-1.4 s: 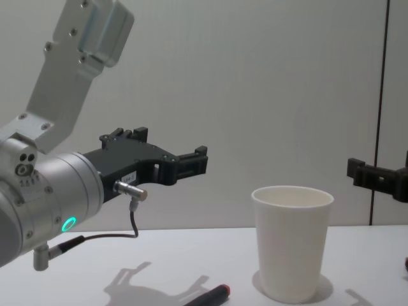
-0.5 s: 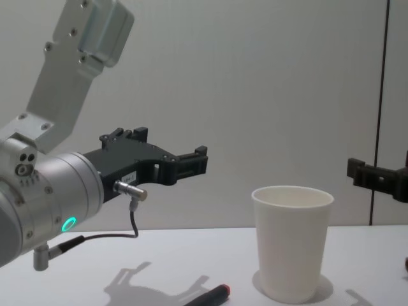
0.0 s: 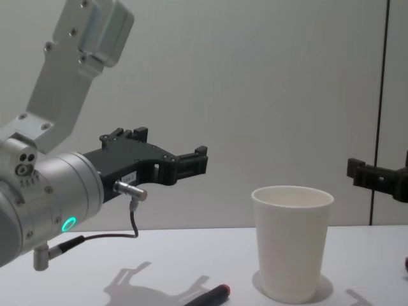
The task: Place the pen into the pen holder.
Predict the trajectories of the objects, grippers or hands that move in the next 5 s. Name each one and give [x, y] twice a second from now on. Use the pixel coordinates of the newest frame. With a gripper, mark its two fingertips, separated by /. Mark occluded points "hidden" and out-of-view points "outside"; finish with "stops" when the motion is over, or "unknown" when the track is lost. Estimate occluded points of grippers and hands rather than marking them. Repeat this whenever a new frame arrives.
right gripper: [353, 168]/[407, 157] [369, 179]/[407, 169] [385, 190]/[407, 180] [399, 205]/[407, 195] [404, 231]/[407, 221] [402, 242]/[407, 232] [393, 251]/[407, 241] [383, 261]/[407, 252] [380, 270]/[407, 260] [379, 275]/[407, 264] [378, 276]/[407, 266]

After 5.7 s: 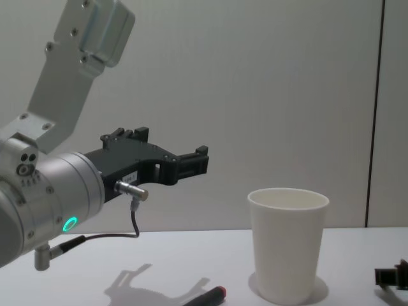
black pen with silver tip: [407, 265] [407, 265] [407, 265] [400, 267] [394, 269] [387, 270] [353, 239] [330, 201] [328, 177] [310, 169] [300, 156]
white paper cup: [287, 244] [288, 243] [292, 242] [292, 242] [292, 242] [292, 242] [288, 242] [271, 241] stops
right gripper: [379, 277]/[407, 266] [376, 275]/[407, 266] [376, 274]/[407, 268] [375, 269]/[401, 264] [374, 265]/[393, 261] [374, 260]/[386, 258] [337, 228]/[350, 225] [315, 190]/[328, 185] [317, 169]/[330, 162] [301, 163]/[314, 156] [290, 152]/[303, 145]

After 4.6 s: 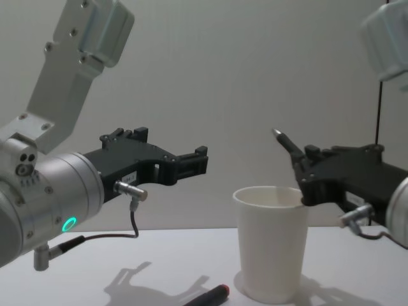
black pen with silver tip: [307, 167] [298, 153] [289, 139] [284, 133] [282, 133] [284, 131] [274, 128] [260, 131] [256, 153] [259, 185] [262, 218]
right gripper: [298, 161]/[311, 154] [288, 149]/[302, 142] [278, 137]/[292, 130] [273, 132]/[287, 125] [272, 131]/[286, 124] [274, 129]/[288, 122] [263, 126]/[277, 120] [250, 129]/[263, 122] [236, 137]/[257, 127] [222, 148]/[258, 130] [209, 158]/[258, 133]

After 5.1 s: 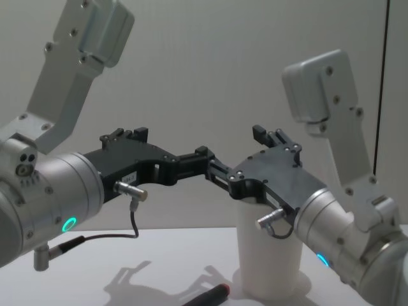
left gripper: [143, 136]/[203, 156] [143, 136]/[203, 156] [143, 136]/[203, 156] [143, 136]/[203, 156] [143, 136]/[203, 156] [143, 136]/[203, 156] [143, 136]/[203, 156] [143, 137]/[203, 157] [137, 147]/[197, 166] [132, 166]/[192, 185] [136, 202]/[196, 224]
right gripper: [207, 160]/[258, 133] [227, 147]/[284, 123] [257, 138]/[317, 116] [282, 138]/[344, 118] [311, 148]/[373, 132] [340, 161]/[400, 148] [352, 167]/[407, 156] stops

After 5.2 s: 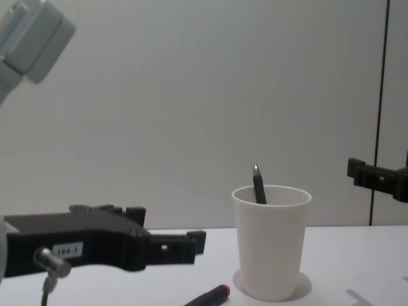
black marker with red ends: [203, 301] [203, 301] [203, 301] [203, 301] [203, 301] [203, 301] [203, 301] [203, 301] [204, 301] [210, 301] [216, 302]
left gripper: [138, 217]/[199, 242] [143, 258]/[203, 288] [139, 289]/[199, 305] [135, 305]/[194, 305] [132, 305]/[191, 305] [130, 305]/[188, 305] [131, 305]/[185, 305] [140, 305]/[175, 305] [151, 305]/[168, 305] [156, 305]/[171, 305] [161, 305]/[174, 305]

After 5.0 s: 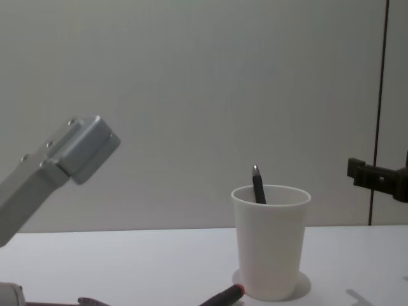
black marker with red ends: [216, 302] [177, 286] [145, 216] [142, 157] [181, 122] [219, 118] [244, 118] [260, 118] [269, 117] stops
left gripper: [161, 305]/[174, 305] [151, 289]/[165, 298] [123, 221]/[138, 224] [118, 164]/[134, 165] [155, 130]/[172, 133] [191, 126]/[207, 133] [215, 125]/[232, 135] [231, 124]/[248, 136] [240, 123]/[258, 135] stops
right gripper: [353, 168]/[407, 157] [353, 168]/[407, 157] [353, 168]/[407, 157] [353, 168]/[407, 157] [353, 168]/[407, 157] [353, 168]/[407, 157] [353, 168]/[407, 157] [353, 168]/[407, 157] [352, 164]/[407, 155] [359, 151]/[407, 145] [376, 133]/[407, 129]

